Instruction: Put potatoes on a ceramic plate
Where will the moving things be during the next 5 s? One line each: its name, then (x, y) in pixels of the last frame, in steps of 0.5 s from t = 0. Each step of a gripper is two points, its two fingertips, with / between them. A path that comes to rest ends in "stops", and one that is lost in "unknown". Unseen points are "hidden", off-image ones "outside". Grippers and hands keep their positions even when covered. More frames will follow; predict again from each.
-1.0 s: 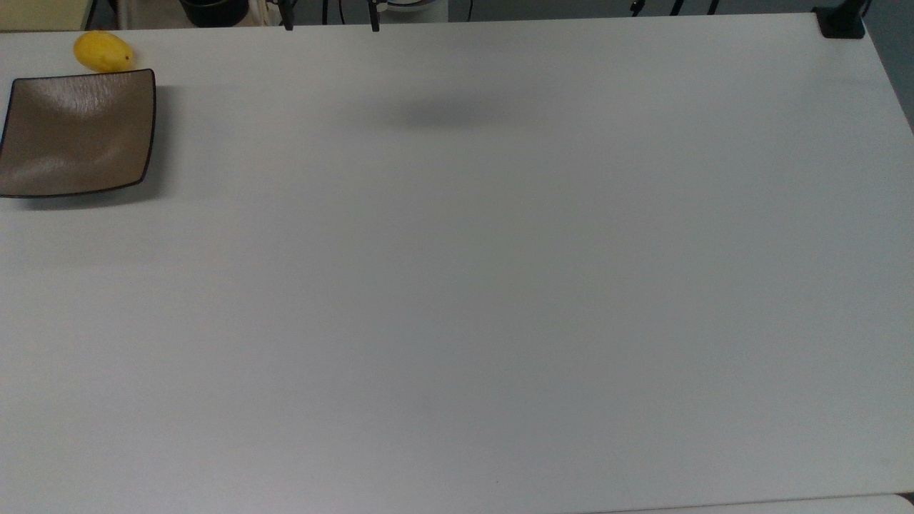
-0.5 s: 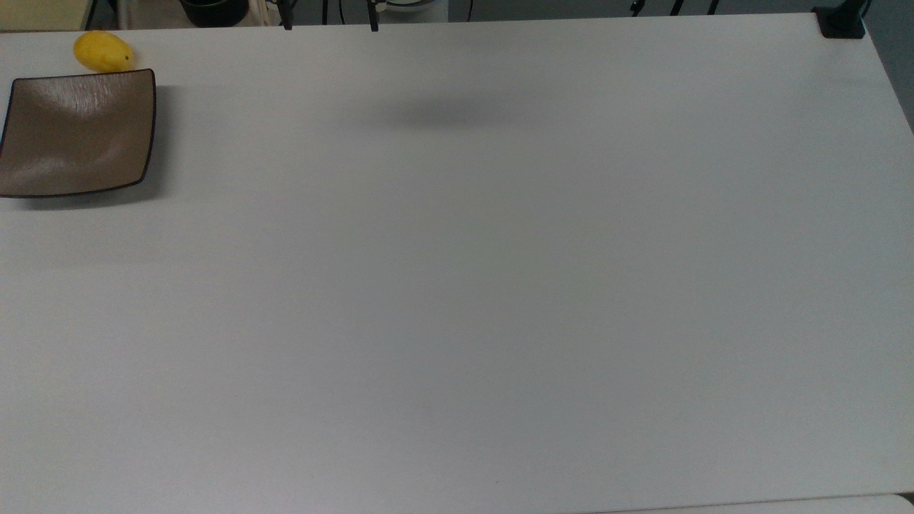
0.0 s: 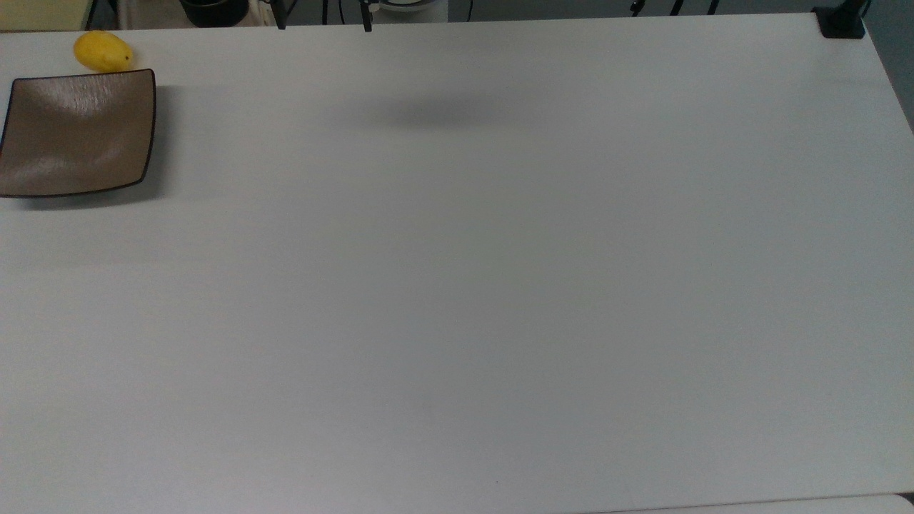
gripper: (285, 24)/(364, 27) (256, 16)/(335, 17) outside outside (67, 16)/outside (52, 29)/(103, 1) (66, 42)/(112, 11) (75, 53)/(119, 22) (79, 59)/(121, 28) (86, 58)/(115, 36) (74, 50)/(105, 29)

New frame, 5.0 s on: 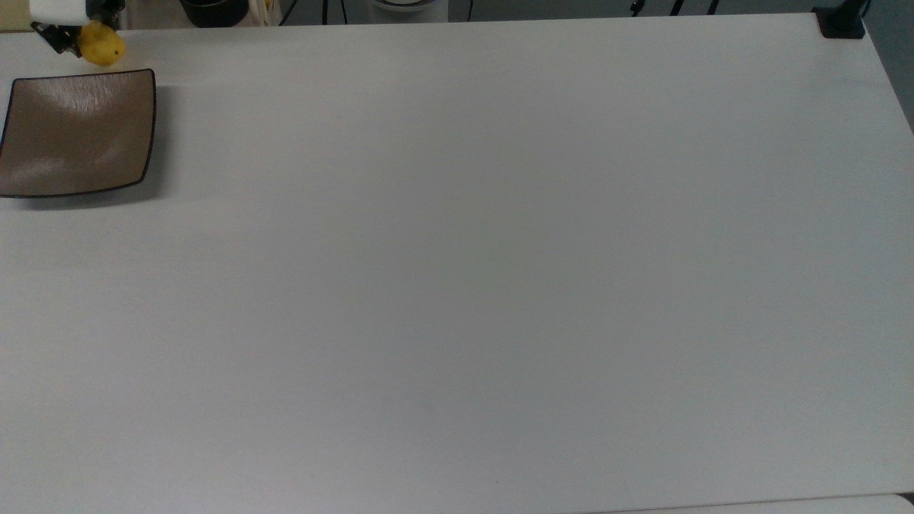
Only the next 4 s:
yellow potato: (100, 43) (92, 28) (94, 66) (50, 134) (98, 125) (87, 130) (63, 140) (70, 136) (85, 130)
gripper: (74, 50)/(106, 29) (67, 33)/(105, 15) (72, 65)/(116, 59) (66, 78)/(129, 74) (71, 72)/(134, 71) (119, 79)/(182, 85) (218, 83)/(287, 91) (337, 84)/(411, 87) (360, 70)/(434, 72)

